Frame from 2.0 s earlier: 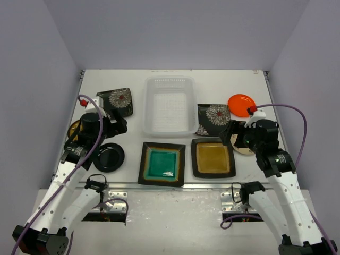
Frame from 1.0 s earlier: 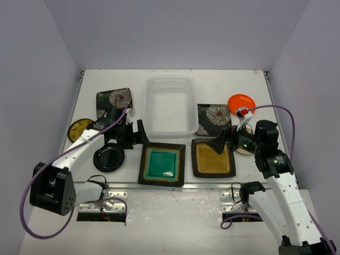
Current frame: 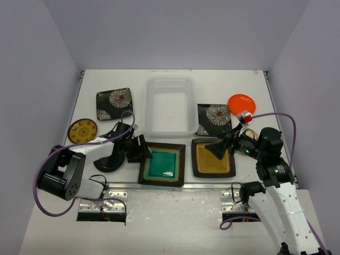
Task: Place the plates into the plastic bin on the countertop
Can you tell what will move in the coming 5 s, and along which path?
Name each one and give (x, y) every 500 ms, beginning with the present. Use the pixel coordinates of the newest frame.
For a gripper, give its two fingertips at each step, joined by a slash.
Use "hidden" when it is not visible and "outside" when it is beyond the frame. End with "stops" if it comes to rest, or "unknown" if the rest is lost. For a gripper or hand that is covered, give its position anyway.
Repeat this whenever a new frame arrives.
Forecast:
teal square plate: (162, 164) (164, 163) (165, 163) (168, 165) (173, 146) (172, 114) (166, 111) (167, 108) (171, 110) stops
robot's left gripper: (144, 160)/(151, 158) (148, 160)/(149, 160) (148, 159)/(149, 159) (150, 161)/(150, 161) (154, 146)/(154, 146) (153, 108)/(153, 108) (152, 102)/(152, 102) (153, 102)/(153, 102) (157, 94)/(168, 90) (137, 84)/(154, 80) (110, 102)/(124, 92)
robot's right gripper: (206, 145)/(216, 136) (205, 144)/(215, 135) (205, 142)/(215, 133) (206, 140)/(217, 132) (210, 133)/(223, 128) (222, 125)/(239, 124) (222, 127)/(239, 126) (220, 129)/(237, 128) (218, 132)/(233, 129) (215, 134)/(230, 130) (214, 137)/(229, 133)

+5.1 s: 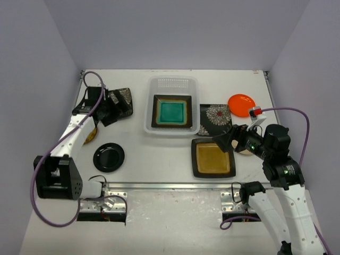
amber square plate: (213, 158) (213, 158) (213, 158) (213, 158) (211, 162) (208, 164) (205, 160) (192, 135) (173, 100) (172, 99) (172, 102)
robot's left gripper: (118, 119)/(132, 110) (165, 167)/(180, 166) (188, 165)/(198, 163) (195, 163)/(198, 162) (198, 163)/(198, 163) (191, 164)/(191, 164) (187, 155)/(187, 155) (173, 117)/(174, 117) (153, 91)/(153, 91) (159, 95)/(159, 95) (157, 98)/(165, 92)
robot's right gripper: (214, 138)/(228, 134) (219, 135)/(235, 134) (221, 137)/(237, 136) (220, 138)/(236, 136) (220, 138)/(236, 136) (220, 138)/(236, 136) (220, 136)/(236, 134) (223, 131)/(239, 129) (221, 131)/(238, 129) (220, 133)/(236, 130) (218, 133)/(234, 130)

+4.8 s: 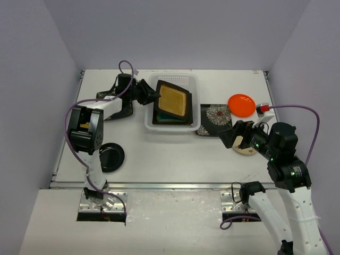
amber square plate: (172, 100) (172, 105) (173, 108) stops
black floral square plate: (114, 104) (114, 104) (114, 104) (114, 104) (114, 104) (117, 100) (117, 102) (114, 98) (138, 69) (163, 93) (170, 102)
robot's left gripper: (158, 98)/(161, 96) (152, 101)/(166, 95) (121, 92)/(135, 81) (111, 127)/(116, 110) (112, 126)/(115, 112) (113, 117)/(114, 114) (115, 118)/(115, 117) (106, 115)/(106, 114) (122, 78)/(122, 78) (156, 98)/(156, 98) (156, 95)/(158, 94)

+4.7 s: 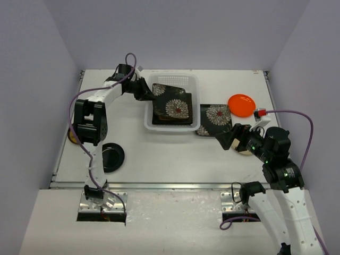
black floral square plate: (214, 120) (214, 120) (214, 120) (214, 120) (214, 120) (214, 120) (216, 122) (226, 121) (226, 104) (204, 90) (175, 94)
robot's left gripper: (156, 98)/(156, 98) (157, 94)/(160, 93) (150, 93)/(165, 90) (124, 96)/(141, 93) (112, 127)/(130, 124) (111, 124)/(129, 123) (114, 124)/(131, 124) stops
robot's right gripper: (217, 135)/(232, 134) (217, 135)/(232, 134) (214, 135)/(229, 136) (215, 145)/(224, 157) (216, 135)/(218, 149) (213, 132)/(213, 136) (215, 136)/(215, 136) (227, 134)/(227, 134) (232, 119)/(232, 119) (207, 92)/(207, 92) (190, 95)/(190, 95)

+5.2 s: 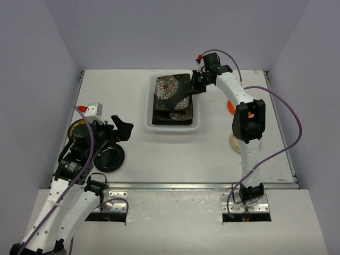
black floral square plate: (173, 92) (174, 103) stops
orange round plate: (242, 105) (242, 105) (242, 105) (242, 105) (242, 105) (241, 106) (222, 93) (189, 98) (174, 104) stops
robot's right gripper: (187, 93)/(187, 93) (180, 90)/(193, 93) (210, 94)/(229, 93) (225, 110)/(240, 102) (226, 109)/(237, 102) (231, 106)/(231, 106) (224, 89)/(224, 89) (169, 111)/(169, 111) (167, 112)/(172, 101) (199, 110)/(218, 103) (228, 137)/(246, 135)

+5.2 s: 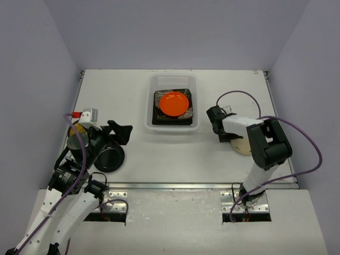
cream round plate: (245, 141) (246, 140) (231, 128) (180, 98) (175, 102) stops
black round plate: (109, 157) (109, 157) (109, 157) (109, 157) (109, 157) (109, 157) (109, 157) (109, 157) (115, 159) (133, 128) (165, 103)
robot's left gripper: (114, 125)/(131, 126) (114, 125)/(132, 126) (114, 125)/(132, 126) (110, 125)/(128, 125) (112, 125)/(129, 125) (105, 126)/(124, 124) (81, 132)/(100, 121) (71, 138)/(88, 124) (71, 138)/(87, 124) (73, 136)/(90, 123) (100, 130)/(118, 122)
robot's right gripper: (230, 139)/(241, 137) (234, 137)/(235, 137) (220, 121)/(220, 121) (174, 105)/(174, 105) (167, 110)/(171, 99) (162, 115)/(175, 101) (134, 160)/(147, 156) (119, 154)/(126, 156) (122, 155)/(122, 155) (139, 135)/(139, 135) (194, 96)/(194, 96)

